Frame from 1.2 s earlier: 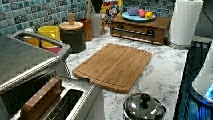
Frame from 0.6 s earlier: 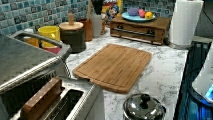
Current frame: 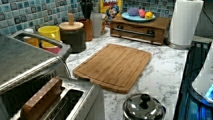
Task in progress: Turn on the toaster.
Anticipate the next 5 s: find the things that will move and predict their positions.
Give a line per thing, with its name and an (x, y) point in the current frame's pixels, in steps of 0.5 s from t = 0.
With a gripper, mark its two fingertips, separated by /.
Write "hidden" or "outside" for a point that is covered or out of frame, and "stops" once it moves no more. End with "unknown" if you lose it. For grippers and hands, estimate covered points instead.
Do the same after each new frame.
brown wooden toast slice: (43, 101) (43, 101) (43, 101) (43, 101) (43, 101) (43, 101) (43, 101) (43, 101) (43, 101) (43, 103) (43, 106)
black robot gripper: (87, 21)/(88, 20) (81, 31)/(82, 30) (79, 38)/(80, 37) (82, 45)/(83, 44) (85, 53)/(86, 52) (92, 64)/(92, 63) (88, 72)/(89, 70) (86, 73)/(87, 72) (84, 74)/(85, 73) (83, 79)/(84, 78) (83, 86)/(84, 84)

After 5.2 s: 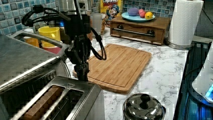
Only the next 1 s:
black robot gripper: (84, 89)/(85, 87) (83, 93)/(84, 92) (84, 96)/(85, 95)

